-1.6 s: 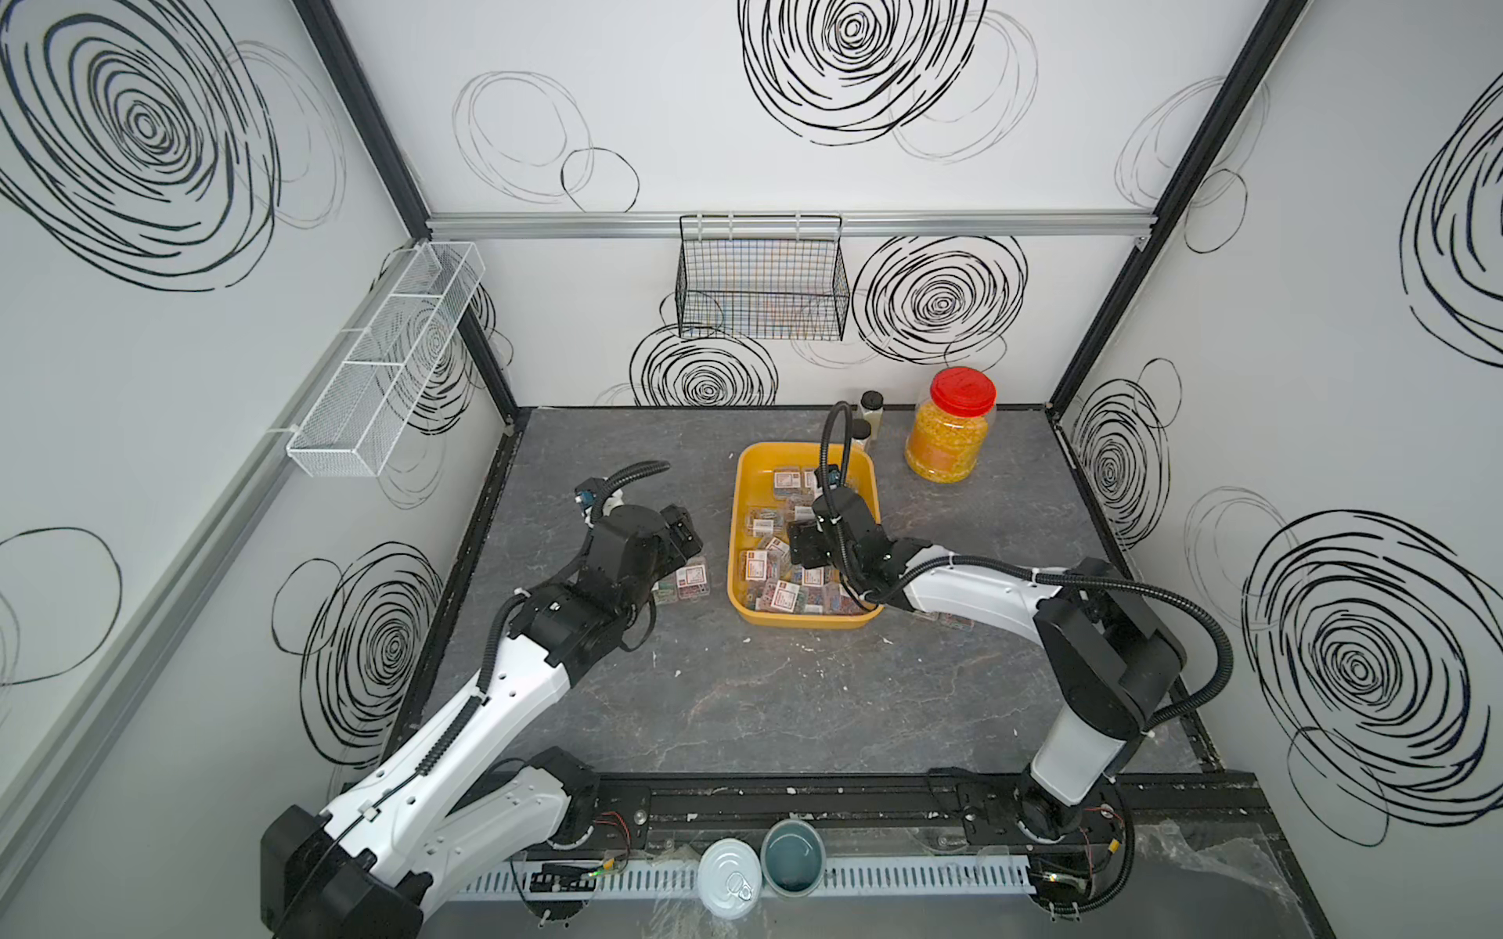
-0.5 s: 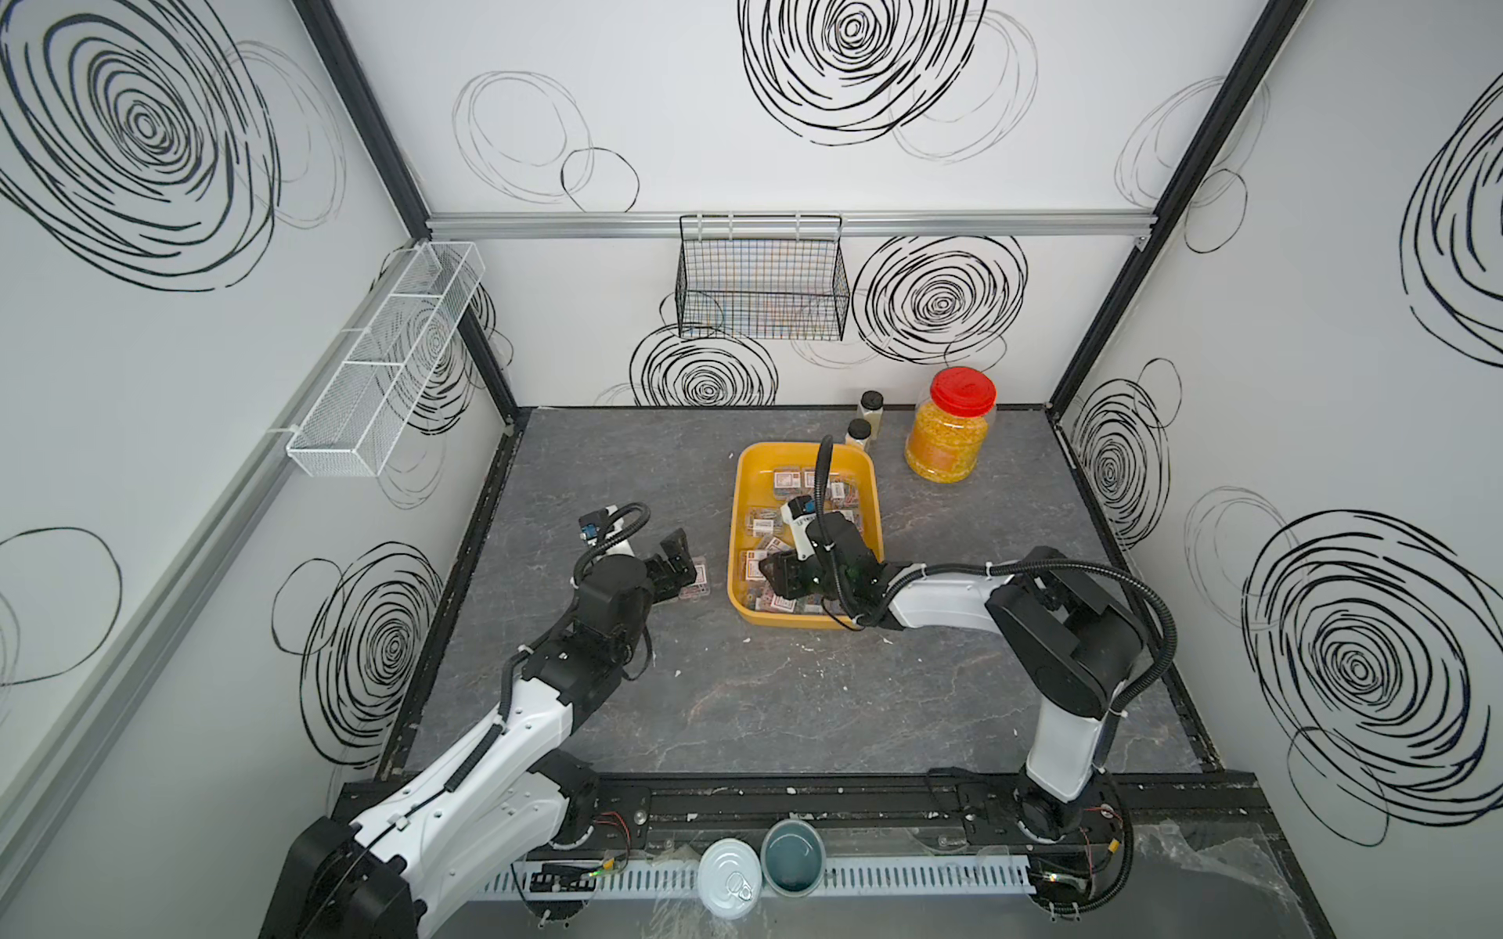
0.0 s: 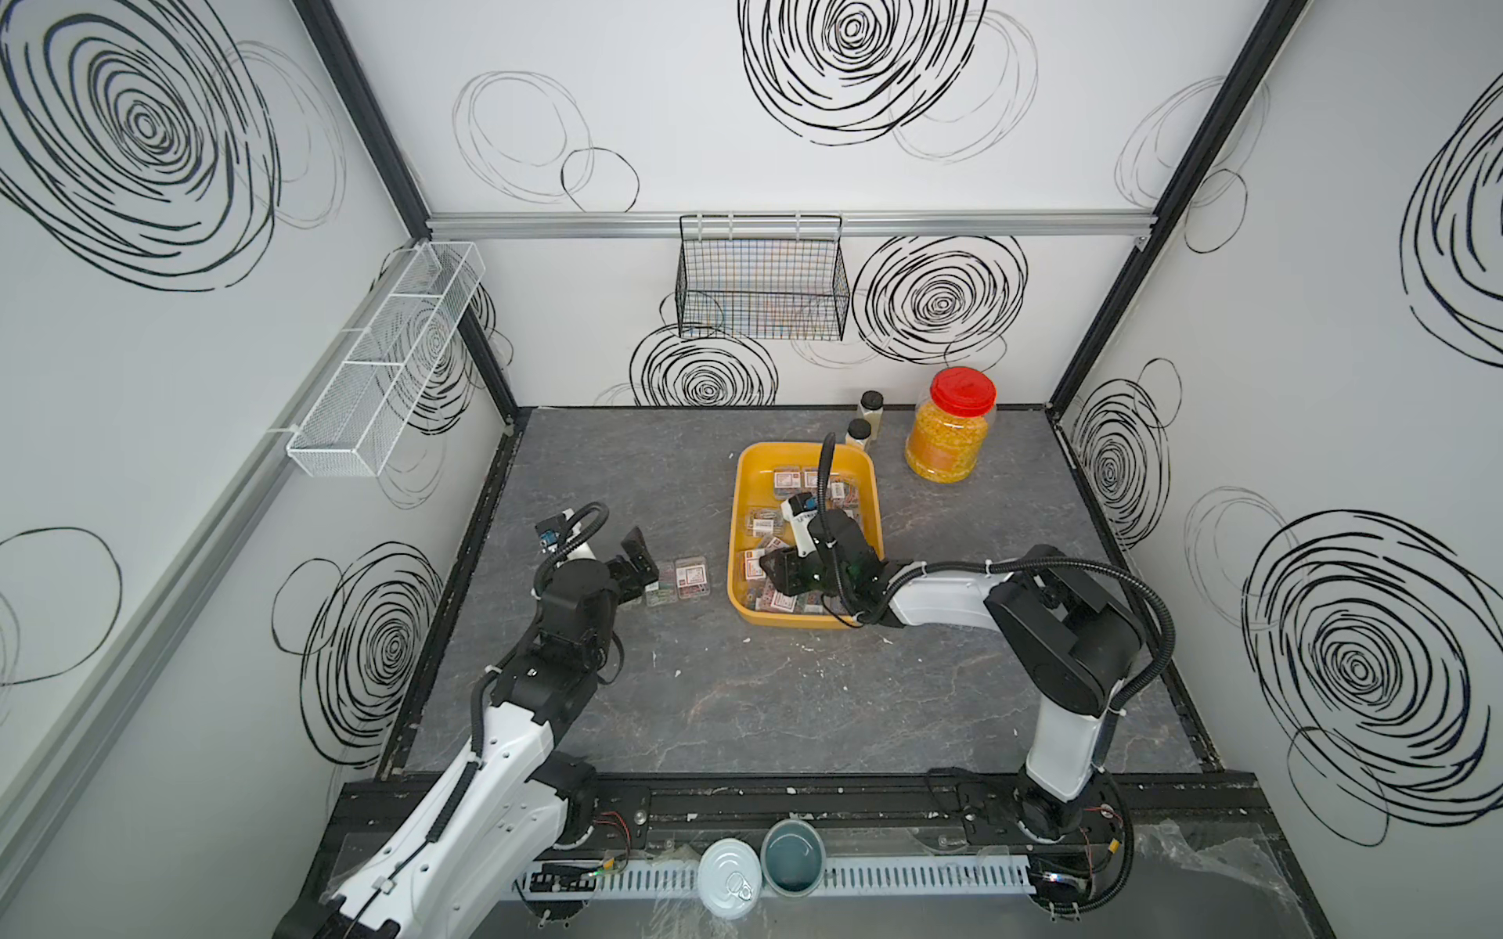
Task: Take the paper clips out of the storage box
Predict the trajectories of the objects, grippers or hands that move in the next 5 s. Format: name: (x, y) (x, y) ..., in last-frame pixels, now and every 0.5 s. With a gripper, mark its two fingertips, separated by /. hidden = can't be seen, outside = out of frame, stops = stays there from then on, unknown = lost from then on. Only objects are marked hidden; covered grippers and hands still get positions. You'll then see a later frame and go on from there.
clear paper clip box: (756, 566) (756, 566) (756, 566) (756, 566) (756, 565) (760, 560) (791, 540) (889, 550) (958, 580) (989, 600) (998, 610)
left gripper: (636, 528)/(658, 575) (624, 542)/(646, 586) (611, 555)/(634, 597) (601, 565)/(625, 606) (598, 563)/(624, 606) (595, 565)/(621, 607) (589, 574)/(615, 612) (599, 578)/(624, 618) stops
right gripper: (775, 589)/(761, 559) (772, 587)/(758, 557) (770, 584)/(756, 555) (767, 582)/(753, 554) (767, 582)/(752, 554) (775, 575)/(761, 546) (813, 552)/(797, 523) (910, 576)/(900, 540) (973, 602)/(973, 570) (998, 615)/(1005, 588) (1007, 623)/(1016, 598)

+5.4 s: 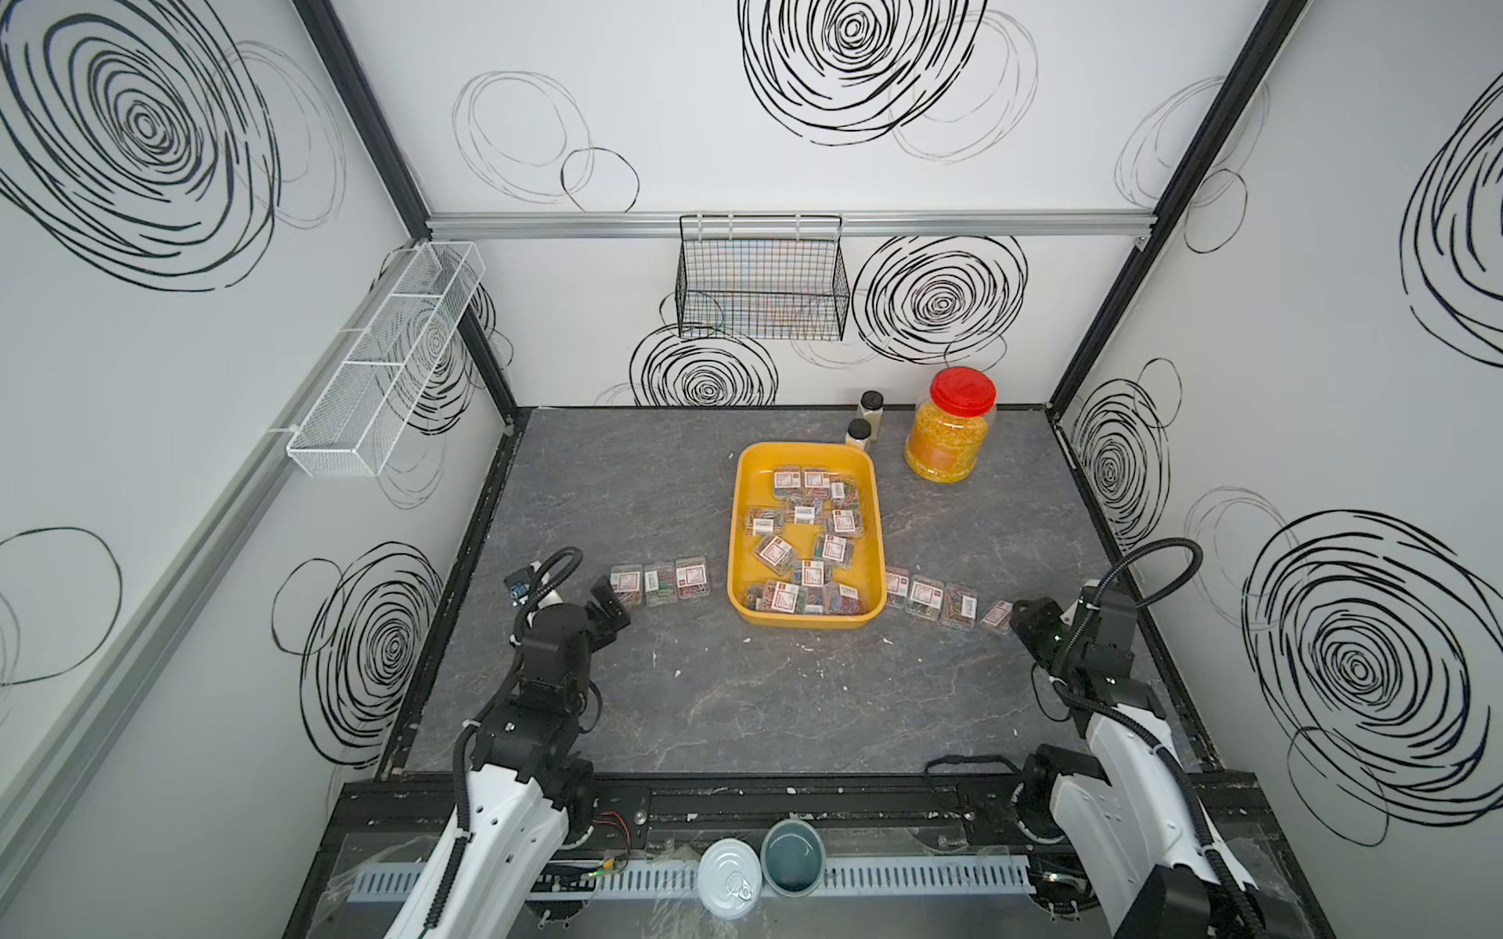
left gripper: (606, 577)/(629, 622) (606, 577)/(629, 622) (604, 577)/(627, 622) (604, 577)/(627, 622) (603, 577)/(627, 622) (602, 577)/(627, 621) (601, 577)/(627, 620) (601, 576)/(627, 620) (601, 575)/(627, 620) (605, 576)/(630, 621) (646, 563)/(667, 607)
right gripper: (1010, 627)/(1017, 603) (1010, 636)/(1017, 613) (1012, 636)/(1019, 610) (1010, 632)/(1018, 607) (998, 631)/(1006, 609) (988, 626)/(990, 600) (977, 620)/(975, 592) (981, 601)/(997, 577) (982, 586)/(1001, 564) (954, 579)/(959, 547) (901, 556)/(902, 512)

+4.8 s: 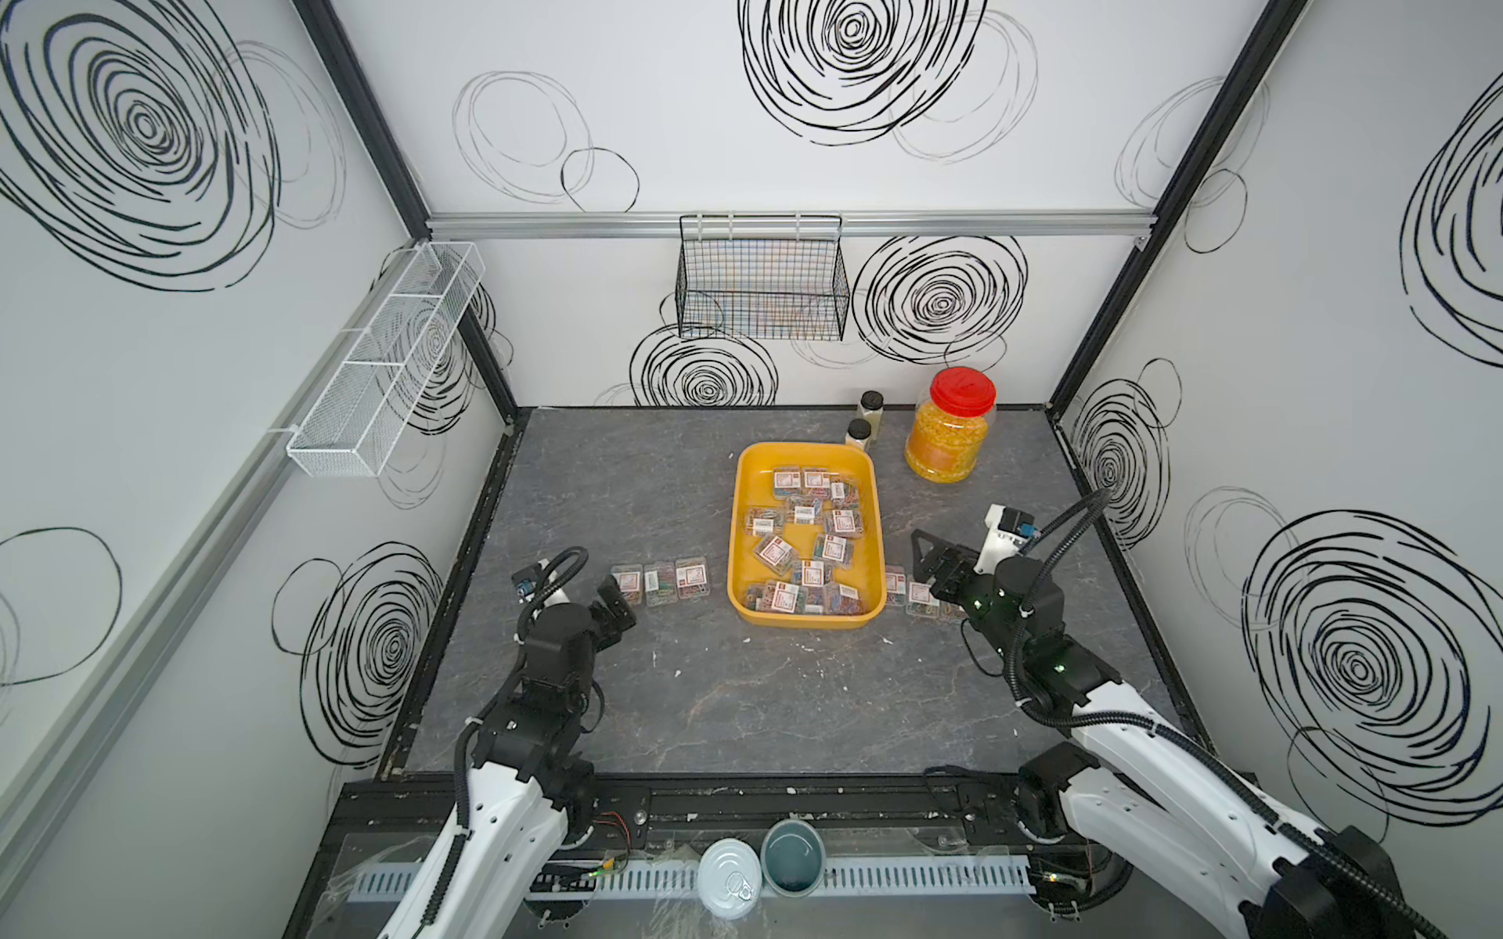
left gripper: (611, 577)/(634, 622) (700, 542)/(716, 584) (727, 532)/(741, 571) (714, 539)/(726, 576) (713, 540)/(725, 577) (725, 540)/(737, 577) (738, 536)/(748, 573) (751, 530)/(759, 568) (765, 523)/(772, 560) (786, 512)/(795, 542) (802, 503)/(813, 527)
right gripper: (916, 575)/(914, 531) (879, 528)/(885, 485) (830, 500)/(834, 457) (772, 484)/(767, 440) (761, 487)/(752, 442) (763, 479)/(755, 432) (760, 473)/(755, 427) (757, 468)/(753, 425) (763, 462)/(763, 420) (810, 446)/(821, 410) (852, 437)/(870, 404)

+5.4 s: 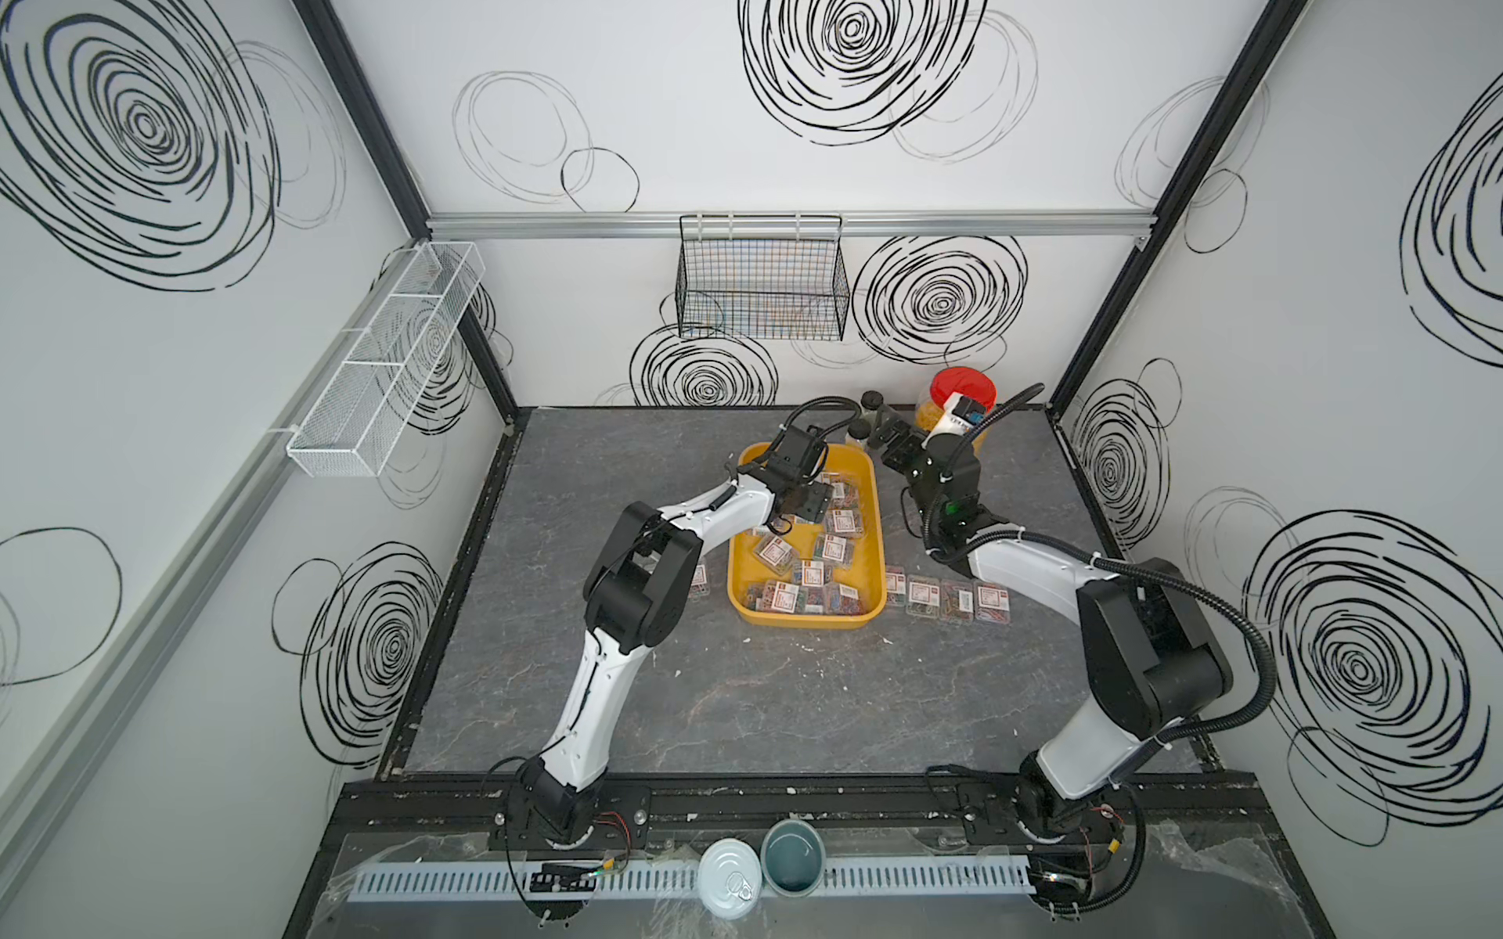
left gripper: (798, 505)/(817, 521) (798, 509)/(824, 526) (794, 513)/(821, 529) (789, 516)/(817, 533) (787, 521)/(817, 540) (780, 521)/(808, 538) (784, 516)/(820, 533) (782, 516)/(814, 533) (779, 516)/(809, 533) (771, 492)/(785, 520) (688, 499)/(698, 527)
right gripper: (867, 446)/(883, 413) (881, 444)/(897, 411) (885, 441)/(903, 407) (890, 439)/(909, 404) (897, 441)/(916, 406) (899, 441)/(918, 406) (899, 441)/(918, 406) (900, 442)/(919, 407) (901, 443)/(920, 408) (872, 458)/(889, 423) (811, 474)/(826, 442)

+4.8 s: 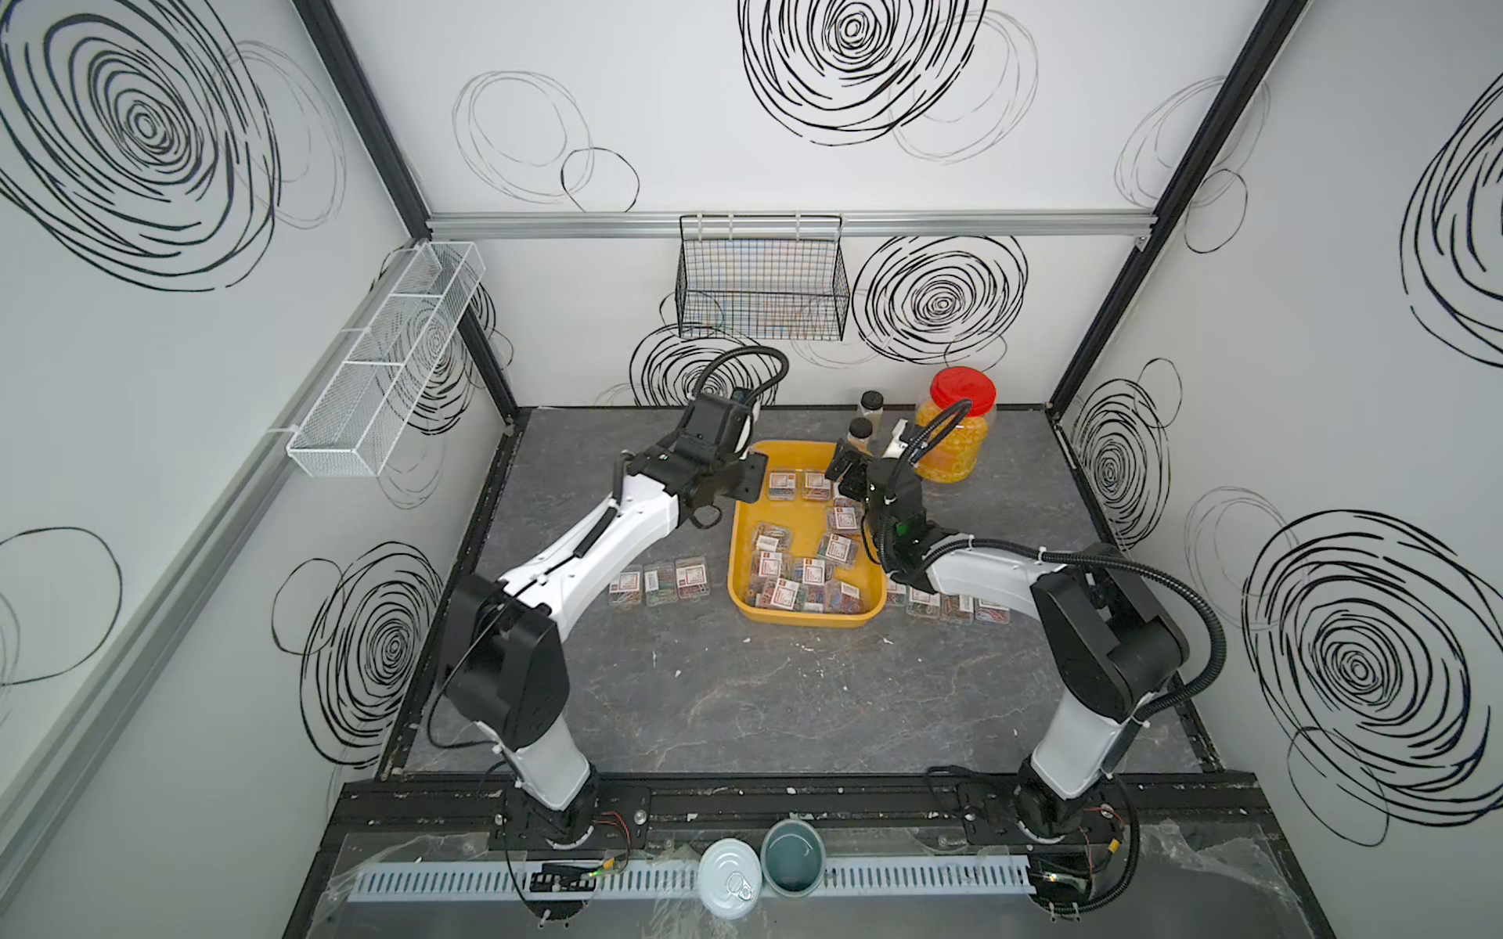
left gripper: (761, 455)/(754, 500) (580, 563)/(615, 568) (583, 570)/(616, 577) (585, 577)/(617, 587) (590, 582)/(620, 593) (601, 580)/(632, 592) (600, 579)/(630, 592) (596, 573)/(621, 595) (592, 568)/(613, 599) (597, 562)/(623, 593) (612, 560)/(636, 592)
right gripper: (827, 479)/(841, 444) (787, 467)/(803, 439) (788, 468)/(804, 438) (790, 469)/(805, 437) (792, 469)/(806, 437) stops

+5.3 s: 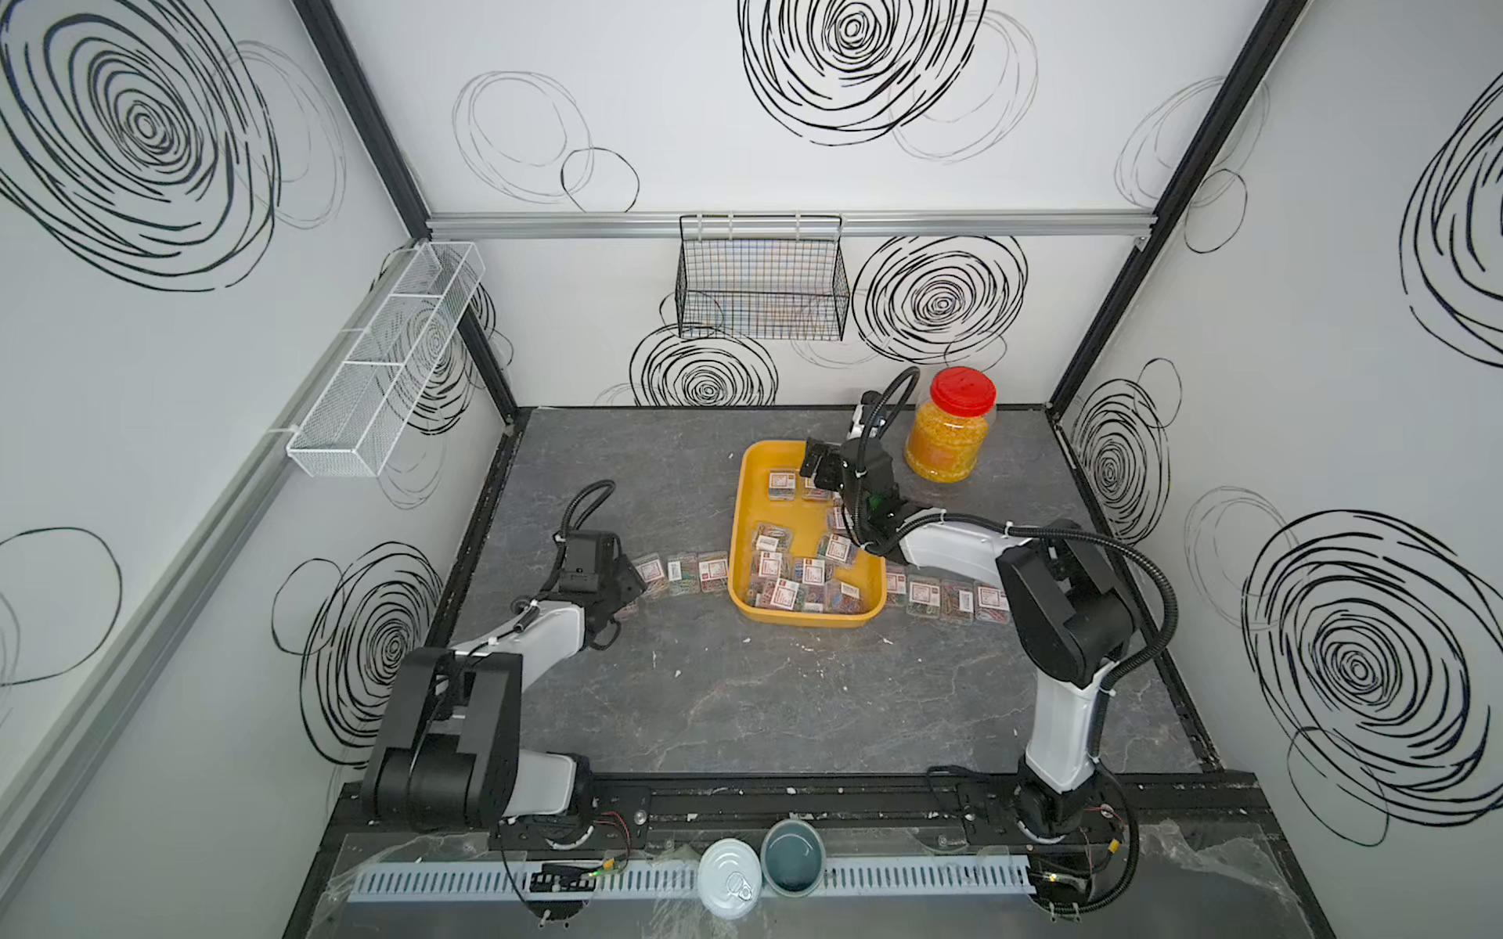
left gripper: (620, 559)/(643, 592) (618, 535)/(639, 570) (628, 579)/(647, 616) stops
right gripper: (801, 477)/(808, 439) (775, 474)/(775, 430) (746, 453)/(738, 415) (735, 477)/(723, 439) (763, 477)/(760, 442) (776, 482)/(777, 449) (765, 495)/(766, 462) stops

